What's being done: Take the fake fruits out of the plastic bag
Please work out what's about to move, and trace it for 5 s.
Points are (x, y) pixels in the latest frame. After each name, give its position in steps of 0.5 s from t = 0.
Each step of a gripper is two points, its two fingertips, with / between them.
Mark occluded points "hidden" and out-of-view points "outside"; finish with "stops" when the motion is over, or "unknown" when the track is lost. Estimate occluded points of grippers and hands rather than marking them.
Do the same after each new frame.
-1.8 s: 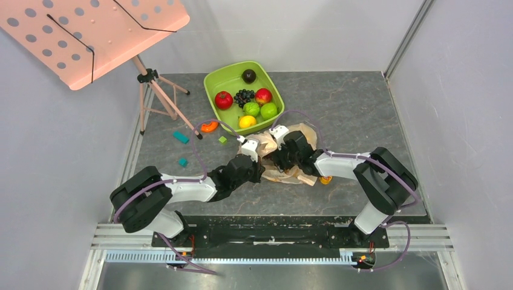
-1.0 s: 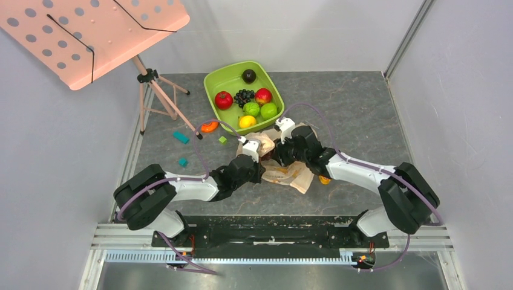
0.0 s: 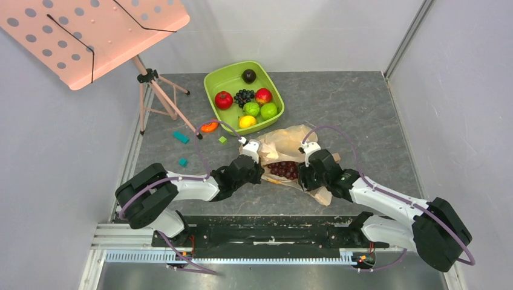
bunch of red grapes: (285, 170) (288, 173) (289, 175) (289, 174) (289, 175) (289, 177) (290, 187) stops
robot's left gripper: (264, 170)/(264, 170) (265, 168)/(265, 168) (270, 159)/(270, 159) (268, 163)/(268, 163) (265, 167)/(265, 167) (265, 167)/(265, 167) (260, 169)/(260, 169) (263, 175)/(265, 175) (268, 181)/(269, 181) stops
robot's right gripper: (299, 181)/(309, 177) (285, 175)/(300, 163) (277, 174)/(290, 162) (277, 172)/(293, 158) (278, 174)/(291, 162) (281, 174)/(286, 168) (284, 186)/(288, 180) (284, 188)/(288, 183) stops

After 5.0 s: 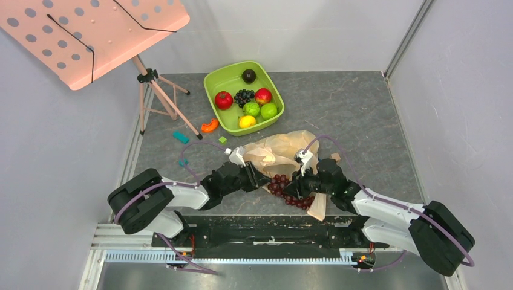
bunch of red grapes: (289, 191) (287, 191) (285, 188) (280, 181) (278, 173) (280, 149) (274, 111) (250, 90) (243, 92) (239, 100) (237, 103)
robot's left gripper: (268, 180)/(271, 179) (270, 179)/(270, 179) (269, 173)/(269, 173) (271, 164)/(271, 164) (276, 159)/(276, 159) (287, 131)/(287, 131) (275, 76)/(275, 76) (246, 66)/(246, 66) (239, 75)/(239, 75) (237, 82)/(240, 82) (234, 95)/(243, 93)
robot's right gripper: (283, 189)/(287, 185) (282, 188)/(286, 184) (280, 188)/(291, 177) (285, 182)/(300, 172) (288, 179)/(305, 171) (289, 180)/(305, 173) (288, 181)/(305, 174) (287, 184)/(303, 177) (286, 183)/(302, 176) (285, 178)/(302, 171) (284, 168)/(303, 161)

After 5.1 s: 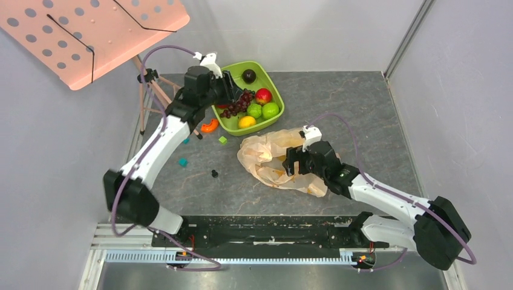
translucent beige plastic bag: (283, 160) (285, 164) (286, 164) (286, 164) (278, 158) (276, 159) (277, 160) (279, 162) (281, 163) (283, 168) (285, 173)
robot's left gripper: (233, 92)/(243, 92) (230, 121)/(240, 122) (241, 149)/(250, 153) (247, 161)/(256, 165) (267, 164)/(270, 166) (275, 157)/(286, 161) (276, 142)/(290, 151) (269, 155)/(279, 167) (273, 167)/(278, 179) (275, 184)/(280, 198) (278, 189)/(283, 207)
robot's right gripper: (284, 163)/(303, 156) (280, 155)/(298, 142) (289, 163)/(301, 143) (292, 155)/(295, 149) (279, 136)/(279, 136) (278, 140)/(278, 139) (275, 139)/(291, 123) (295, 113)/(317, 107) (299, 116)/(320, 113) (299, 120)/(320, 117) (299, 123)/(321, 121)

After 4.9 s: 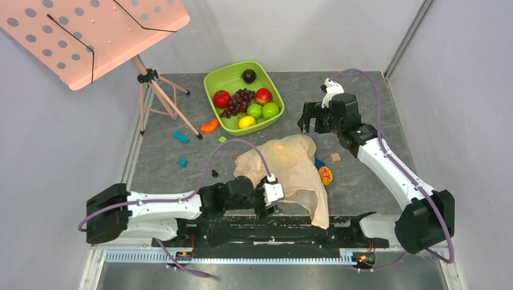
translucent beige plastic bag: (285, 173) (286, 170) (286, 170) (285, 169) (281, 166) (276, 163) (272, 158) (275, 158) (277, 159) stops
yellow bananas: hidden hidden hidden hidden (289, 153) (289, 151) (289, 149) (289, 151) (289, 153) (286, 157) (283, 164)
robot's left gripper: (279, 192)/(283, 209) (273, 178)/(281, 198) (289, 197)/(292, 218) (287, 190)/(292, 208) (284, 164)/(291, 181) (284, 151)/(290, 167) (281, 141)/(287, 160) (285, 140)/(289, 160) (289, 147)/(290, 160) (285, 150)/(286, 160) (278, 157)/(279, 165)
robot's right gripper: (299, 122)/(320, 120) (300, 126)/(321, 123) (300, 126)/(322, 123) (302, 128)/(324, 125) (301, 131)/(321, 129) (294, 127)/(313, 126) (294, 121)/(309, 120) (294, 129)/(302, 129) (294, 135)/(301, 134) (302, 132)/(312, 131) (308, 134)/(319, 132)

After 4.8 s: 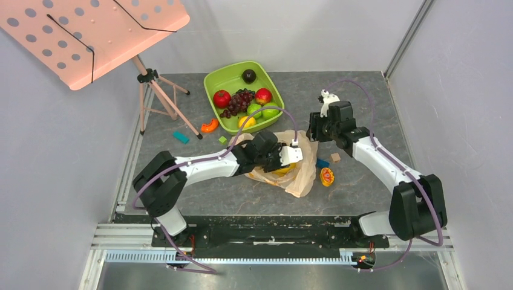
yellow bananas: (283, 163) (283, 166) (280, 164) (284, 157) (286, 131) (262, 90) (256, 97) (255, 96) (247, 94) stops
robot's left gripper: (279, 157)/(280, 165) (275, 160)/(277, 168) (271, 158)/(273, 167) (272, 158)/(274, 168) (274, 124)/(278, 134) (253, 85)/(258, 92) (252, 95)/(257, 100) (251, 92)/(256, 97) (242, 86)/(248, 91) (239, 84)/(251, 94) (236, 63)/(251, 73)

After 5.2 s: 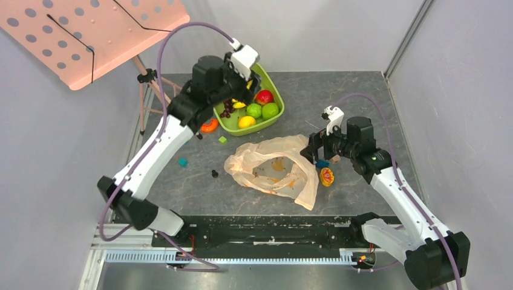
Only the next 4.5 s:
robot's left gripper: (244, 74)/(260, 87) (261, 130)/(272, 147) (271, 175)/(278, 192) (284, 167)/(292, 182) (282, 157)/(291, 169) (284, 153)/(292, 166) (283, 152)/(292, 166) (282, 152)/(292, 166) (285, 152)/(294, 167) (286, 153)/(295, 165)
robot's right gripper: (301, 152)/(317, 141) (298, 155)/(313, 146) (303, 130)/(320, 128) (305, 131)/(319, 130) (301, 124)/(313, 124) (298, 126)/(307, 126) (297, 140)/(305, 140) (289, 147)/(297, 147) (280, 151)/(287, 151) (282, 151)/(290, 151)

